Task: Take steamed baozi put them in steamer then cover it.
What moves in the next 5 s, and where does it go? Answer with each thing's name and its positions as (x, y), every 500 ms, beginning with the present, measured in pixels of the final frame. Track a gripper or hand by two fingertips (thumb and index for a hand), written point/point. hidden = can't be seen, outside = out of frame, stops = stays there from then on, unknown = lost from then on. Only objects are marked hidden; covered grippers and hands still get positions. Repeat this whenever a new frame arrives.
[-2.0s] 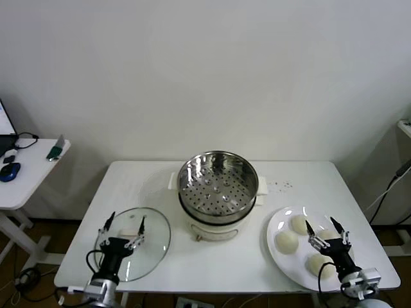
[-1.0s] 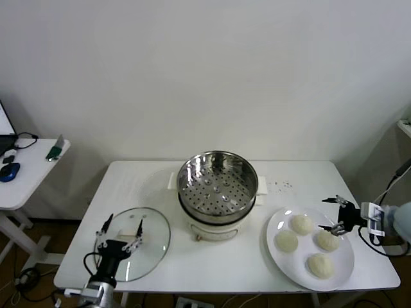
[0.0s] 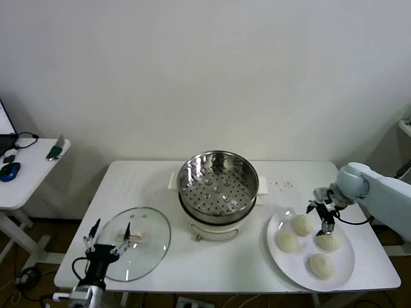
white baozi: (302, 225) (302, 225) (302, 225) (300, 213) (297, 201) (278, 159) (238, 156) (222, 169) (219, 175) stops
robot's left gripper: (99, 219)/(128, 222) (99, 219)/(128, 222) (100, 217)/(129, 221) (101, 221)/(129, 224) (98, 225)/(126, 227) (101, 226)/(129, 228) (100, 224)/(128, 228) (96, 225)/(124, 228) (98, 227)/(126, 229) stops
robot's right gripper: (309, 213)/(318, 235) (306, 212)/(316, 234) (303, 217)/(312, 237) (303, 217)/(311, 234) (296, 195)/(307, 211) (272, 150)/(289, 161) (228, 150)/(247, 155) (213, 168)/(231, 170) (211, 171)/(230, 173) (210, 168)/(233, 170) (228, 154)/(249, 165)

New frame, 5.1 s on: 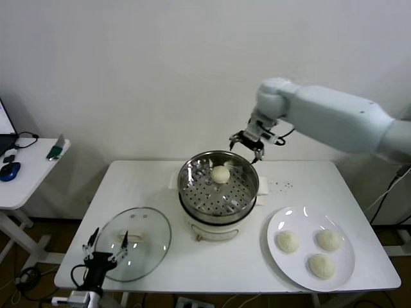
white baozi: (286, 241) (286, 241) (286, 241) (286, 241) (286, 241) (287, 239) (289, 219) (270, 181) (237, 157) (204, 176) (201, 190)
robot's right gripper: (235, 150)/(255, 166) (282, 174)/(291, 198) (292, 208)/(299, 233) (290, 224)/(296, 248) (289, 230)/(295, 254) (290, 233)/(294, 251) (292, 216)/(295, 233) (283, 161)/(284, 178) (239, 150)/(240, 167) (207, 172)/(209, 188) (204, 181)/(207, 200)

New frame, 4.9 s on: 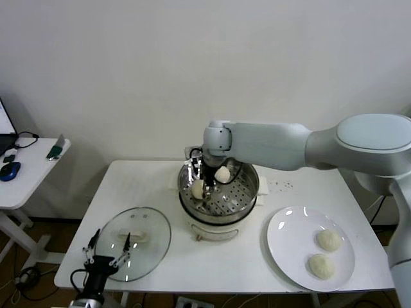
white baozi: (320, 266) (320, 266) (320, 266) (320, 266) (320, 266) (320, 266) (320, 265) (316, 252) (305, 222) (272, 180) (240, 183)
robot's left gripper: (99, 229)/(128, 232) (97, 230)/(126, 234) (94, 232)/(123, 236) (89, 230)/(119, 233) (87, 231)/(117, 234) (87, 234)/(117, 237) (86, 235)/(116, 238) stops
robot's right gripper: (204, 181)/(207, 198) (205, 177)/(208, 199) (234, 162)/(240, 185) (289, 197)/(297, 223) (315, 240)/(325, 268) (321, 252)/(332, 280) (317, 254)/(328, 279) (318, 256)/(328, 277) (299, 215)/(313, 231) (263, 171)/(283, 179) (227, 182)/(248, 183)

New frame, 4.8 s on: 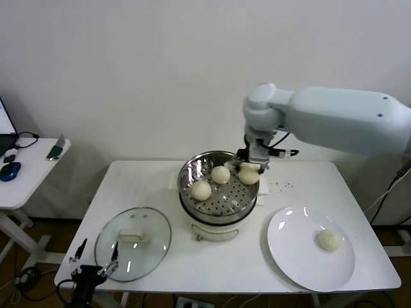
white baozi: (249, 174) (228, 196) (226, 200) (225, 204) stops
white baozi: (328, 240) (328, 240) (328, 240) (328, 240) (328, 240) (328, 240) (328, 240) (328, 240) (328, 240) (328, 239) (322, 220)
robot's right gripper: (239, 173)/(260, 176) (220, 197)/(240, 196) (216, 206)/(241, 204) (216, 193)/(242, 193) (247, 160)/(268, 176) (303, 185)/(312, 209) (328, 217)/(337, 242) (328, 226)/(337, 249) (329, 232)/(339, 255) (330, 233)/(338, 251) (327, 220)/(333, 237)

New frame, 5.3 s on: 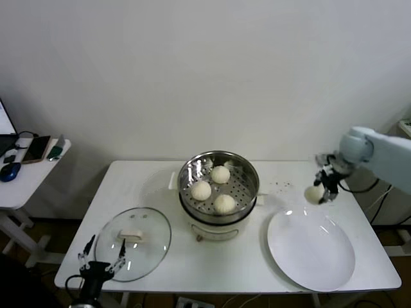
white baozi: (315, 194) (287, 191) (259, 187) (237, 184) stops
human hand: outside outside outside outside outside outside outside (1, 161)/(13, 155) (1, 165)/(13, 160) (0, 170)/(12, 164) (0, 171)/(11, 166)
robot's left gripper: (94, 234)/(124, 238) (103, 233)/(132, 238) (109, 229)/(138, 234) (108, 227)/(136, 232) (108, 226)/(136, 231) (107, 225)/(136, 230) (103, 219)/(132, 224) (95, 214)/(124, 221) (93, 203)/(112, 218) (115, 215)/(122, 233) (131, 222)/(134, 239)
robot's right gripper: (317, 189)/(321, 205) (277, 151)/(279, 167) (245, 165)/(248, 180) (241, 179)/(245, 193) (241, 176)/(245, 195) (241, 161)/(245, 181) (242, 138)/(240, 162) (259, 120)/(243, 140) (299, 133)/(276, 143) (333, 175)/(307, 177) (341, 189)/(315, 191)

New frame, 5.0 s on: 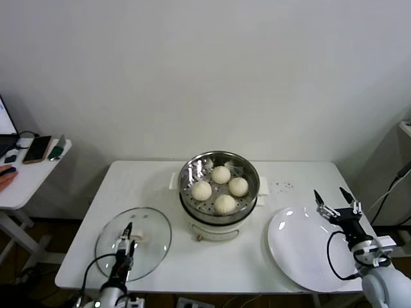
glass lid with white handle: (132, 244) (134, 243) (133, 243) (131, 241) (125, 233) (110, 213) (124, 187) (166, 179) (207, 180) (217, 181) (220, 183)
robot's left gripper: (131, 222)/(134, 239) (132, 215)/(134, 231) (132, 210)/(134, 225) (134, 213)/(136, 220) (129, 210)/(129, 211) (110, 188)/(111, 190) (117, 158)/(118, 160) (166, 149)/(166, 151) (208, 153)/(208, 155) (223, 152)/(223, 154) (223, 154)/(223, 156)
robot's right gripper: (341, 189)/(315, 191) (346, 193)/(319, 195) (347, 195)/(320, 198) (346, 198)/(319, 201) (347, 196)/(320, 199) (342, 190)/(316, 194) (331, 186)/(306, 191) (333, 189)/(307, 193) (345, 195)/(319, 199) (350, 199)/(323, 202) (351, 199)/(324, 202)

